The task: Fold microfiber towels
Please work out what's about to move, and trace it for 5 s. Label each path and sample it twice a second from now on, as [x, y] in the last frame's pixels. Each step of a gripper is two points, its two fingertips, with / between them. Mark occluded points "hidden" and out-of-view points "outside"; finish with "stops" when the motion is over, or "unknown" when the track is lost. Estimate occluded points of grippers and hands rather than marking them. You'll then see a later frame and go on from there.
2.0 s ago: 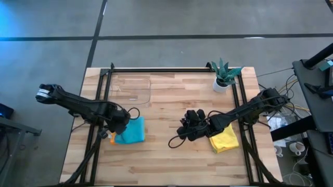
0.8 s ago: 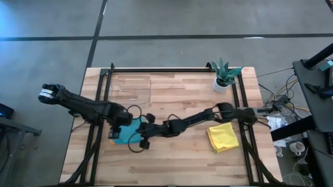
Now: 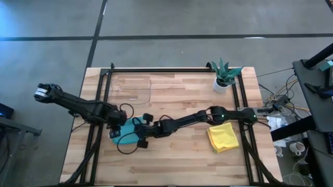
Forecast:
robot's left gripper: [119, 122]/[120, 128] [113, 124]/[118, 128] [108, 132]/[114, 134] [109, 133]/[116, 135] [110, 134]/[117, 135] [116, 134]/[121, 135] [117, 132]/[117, 132] [114, 128]/[114, 128] [115, 133]/[115, 133] [107, 127]/[111, 129] [112, 127]/[118, 130]
robot's right gripper: [137, 130]/[137, 130] [140, 130]/[140, 130] [148, 130]/[148, 130] [158, 129]/[158, 129] [162, 127]/[162, 127] [162, 127]/[162, 127] [162, 128]/[162, 127] [162, 128]/[162, 128] [160, 130]/[160, 130] [139, 140]/[139, 140] [142, 122]/[142, 122]

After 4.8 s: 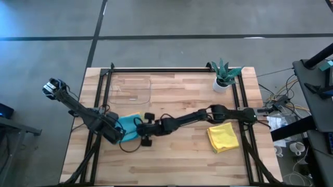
blue microfiber towel: [125, 129] [127, 126] [128, 126] [129, 126] [129, 126] [129, 126] [133, 126] [154, 127] [173, 131] [176, 132] [174, 130]
orange microfiber towel: [126, 128] [127, 126] [128, 126] [129, 126] [129, 126] hidden hidden [154, 126] [173, 130] hidden [174, 129]
robot's left gripper: [110, 128]/[117, 130] [112, 126]/[118, 130] [111, 124]/[117, 128] [115, 123]/[120, 128] [115, 126]/[119, 131] [117, 117]/[121, 122] [123, 109]/[124, 115] [124, 109]/[126, 115] [127, 113]/[130, 119] [132, 119]/[135, 125] [141, 133]/[143, 141]
robot's right gripper: [140, 131]/[140, 130] [140, 124]/[140, 124] [143, 125]/[143, 125] [134, 124]/[134, 123] [125, 126]/[126, 125] [123, 123]/[123, 123] [127, 125]/[127, 124] [156, 128]/[156, 128] [176, 130]/[176, 130] [174, 125]/[174, 125] [167, 120]/[167, 120]

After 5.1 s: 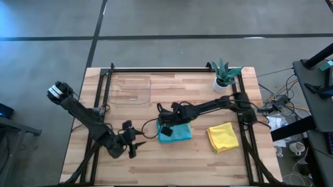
yellow microfiber towel: [223, 138] [223, 138] [223, 138] [223, 138] [223, 138] [223, 138] [223, 138] [223, 138] [223, 138] [223, 137] [215, 142]
robot's left gripper: [144, 134]/[146, 141] [161, 131]/[162, 138] [163, 140]/[163, 147] [160, 122]/[162, 129] [157, 124]/[159, 130] [154, 123]/[155, 130] [152, 130]/[153, 137] [160, 133]/[160, 141] [165, 135]/[165, 143] [166, 134]/[167, 141] [166, 133]/[167, 141]
robot's right gripper: [167, 120]/[167, 120] [181, 129]/[181, 128] [188, 135]/[188, 135] [183, 117]/[183, 116] [182, 115]/[182, 115] [200, 128]/[200, 124] [211, 140]/[215, 129] [221, 135]/[222, 123] [219, 131]/[217, 121] [221, 135]/[219, 126] [212, 132]/[212, 132]

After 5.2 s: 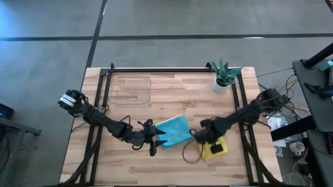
yellow microfiber towel: [212, 144] [196, 158] [184, 146] [180, 138] [177, 134] [176, 131] stops
robot's right gripper: [209, 139]/[209, 139] [194, 157]/[194, 156] [181, 141]/[181, 141] [179, 133]/[179, 133] [174, 129]/[174, 129] [175, 126]/[174, 126] [172, 126]/[172, 125] [173, 124]/[171, 119] [174, 123]/[174, 120] [162, 126]/[162, 126] [178, 119]/[178, 118]

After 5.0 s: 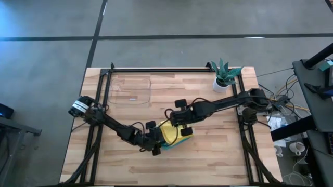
clear plastic container: [130, 91] [130, 91] [130, 91] [130, 91] [130, 91] [130, 91] [130, 91] [130, 91] [130, 91] [131, 91] [142, 88]
robot's left gripper: [165, 133]/[166, 140] [164, 135]/[166, 142] [164, 134]/[165, 141] [165, 136]/[166, 144] [160, 141]/[160, 149] [157, 141]/[156, 149] [139, 121]/[143, 127] [137, 97]/[141, 102] [136, 103]/[137, 109] [130, 105]/[131, 107] [143, 102]/[143, 102]
robot's right gripper: [178, 119]/[178, 118] [173, 115]/[173, 115] [170, 128]/[170, 128] [172, 139]/[171, 139] [176, 139]/[176, 138] [175, 124]/[177, 120] [173, 112]/[174, 107] [184, 108]/[185, 103] [194, 106]/[196, 101] [196, 108]/[197, 104] [197, 107]/[198, 103]

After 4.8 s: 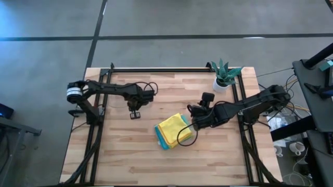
clear plastic container: [131, 91] [154, 85] [167, 85] [170, 88] stops
robot's left gripper: [132, 107]/[132, 107] [158, 96]/[158, 96] [170, 97]/[170, 97] [171, 97]/[171, 99] [163, 95]/[165, 101] [145, 131]/[149, 136] [134, 165]/[140, 168] [144, 174]/[149, 177] [154, 156]/[159, 157] [157, 140]/[163, 139] [161, 136]/[165, 135]
robot's right gripper: [197, 108]/[198, 104] [198, 105]/[199, 101] [199, 107]/[200, 104] [199, 107]/[200, 104] [199, 107]/[200, 104] [196, 107]/[197, 104] [191, 120]/[194, 112] [194, 138]/[196, 129] [196, 135]/[200, 127] stops

